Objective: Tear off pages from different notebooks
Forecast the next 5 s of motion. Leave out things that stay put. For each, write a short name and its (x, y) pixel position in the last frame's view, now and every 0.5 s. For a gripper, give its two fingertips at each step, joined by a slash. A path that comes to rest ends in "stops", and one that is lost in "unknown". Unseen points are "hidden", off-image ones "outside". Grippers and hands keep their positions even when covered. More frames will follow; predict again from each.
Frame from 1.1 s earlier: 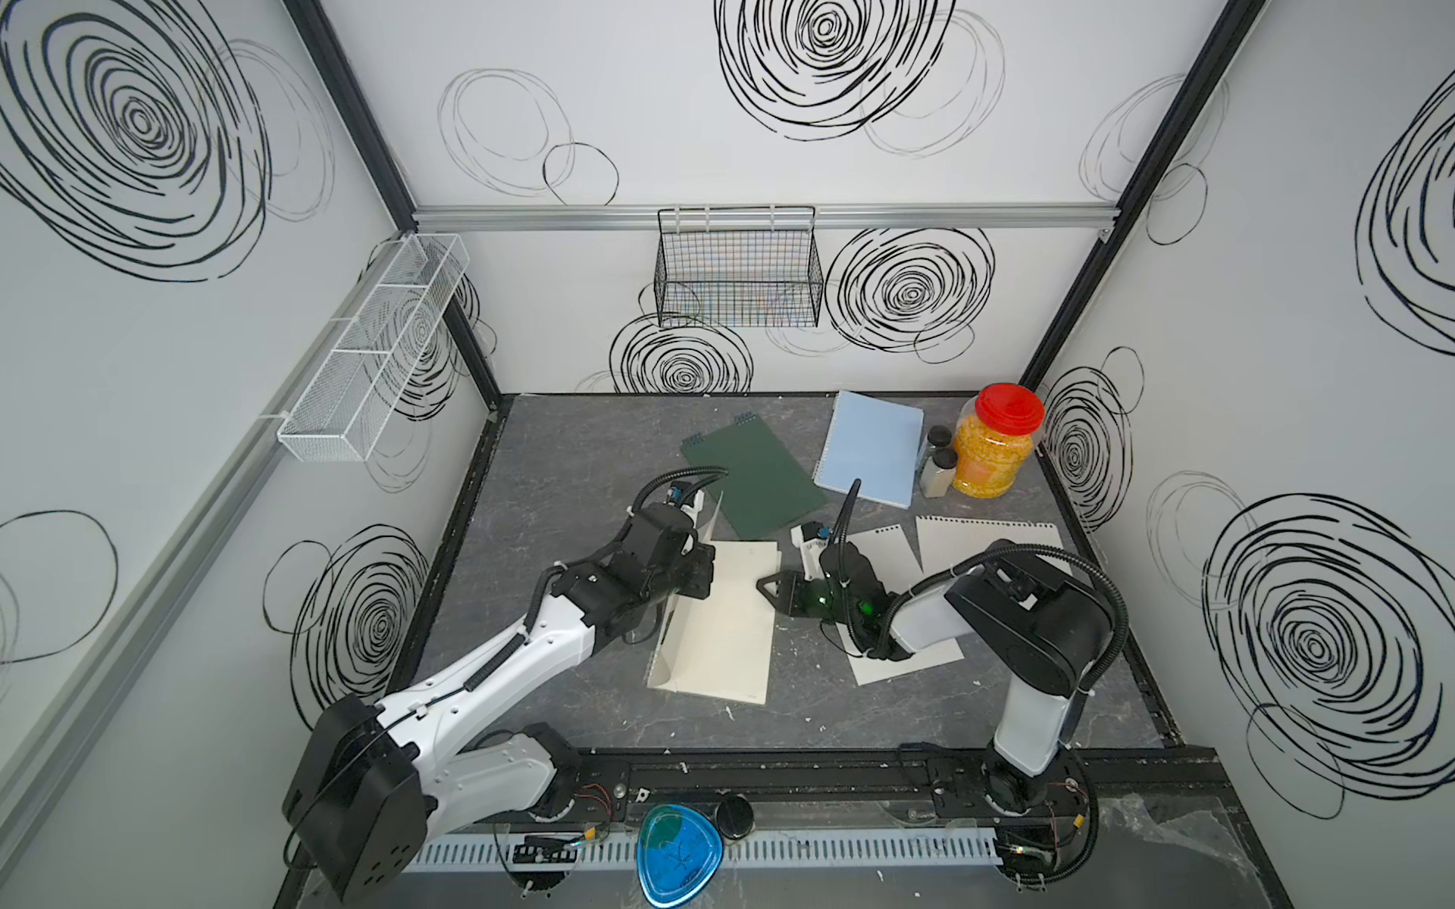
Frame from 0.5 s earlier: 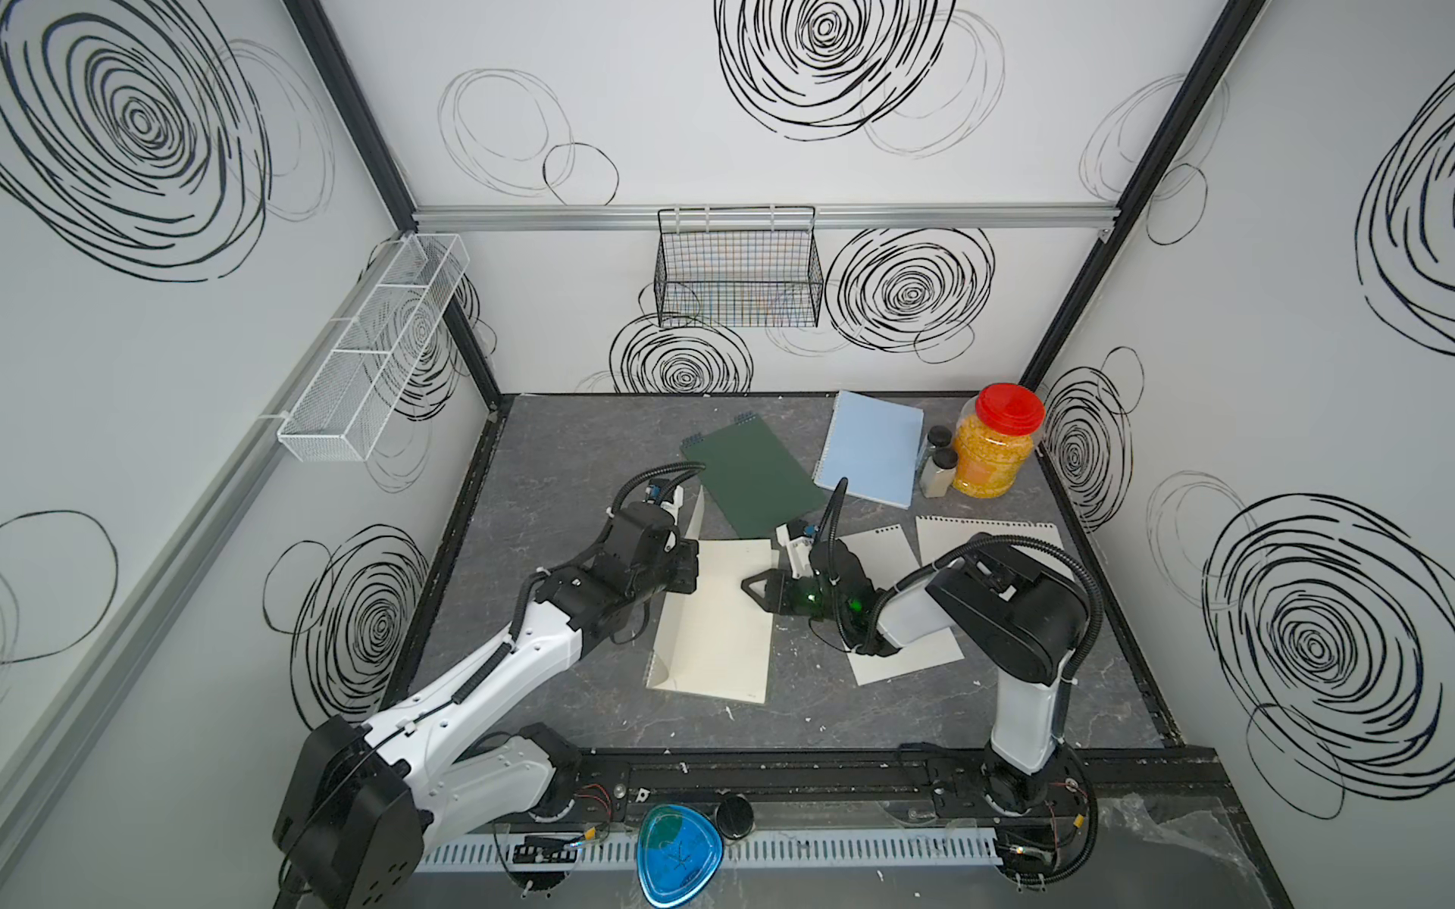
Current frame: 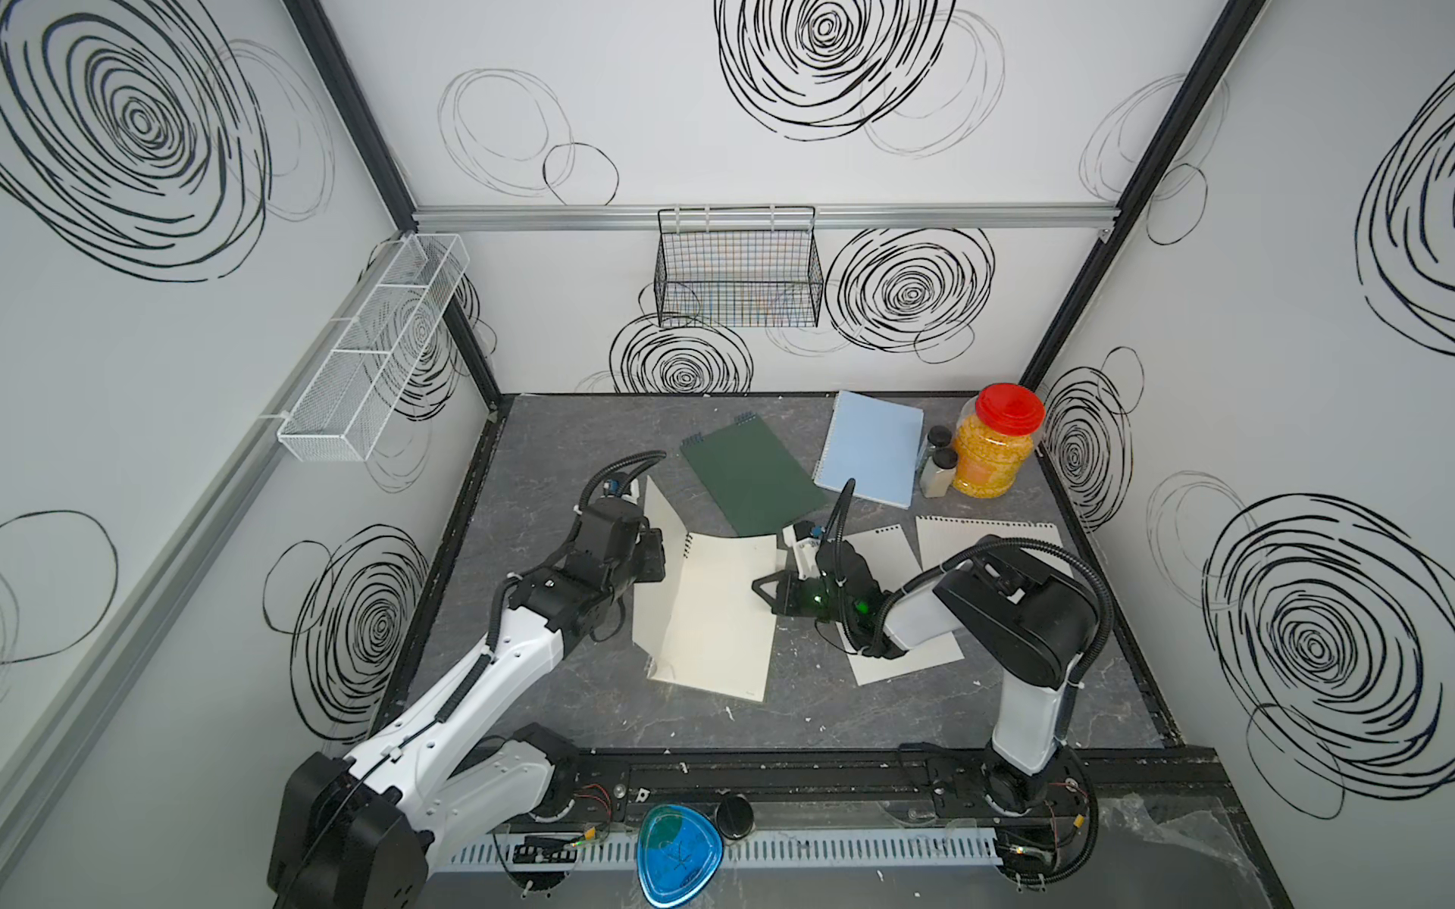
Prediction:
beige spiral notebook: (702, 607) (687, 602) (657, 561) (639, 575) (609, 525) stops
cream notebook page: (721, 616) (741, 614) (764, 604) (796, 604) (768, 632) stops
robot's left gripper: (647, 538)/(648, 538) (594, 548)/(595, 548) (571, 539)/(572, 539) (544, 537)/(545, 537) (547, 467)/(548, 467) (594, 458)/(625, 455) (570, 490)/(619, 481) (541, 552)/(602, 541) (526, 548)/(586, 532) (540, 534)/(598, 523) (541, 528)/(599, 517)
robot's right gripper: (754, 583)/(755, 584) (781, 588)/(782, 588) (810, 584)/(811, 585) (831, 579)/(832, 580) (805, 600)/(806, 601) (806, 574)/(840, 583) (890, 521)/(936, 542) (934, 485)/(995, 503) (958, 519)/(1018, 537) stops

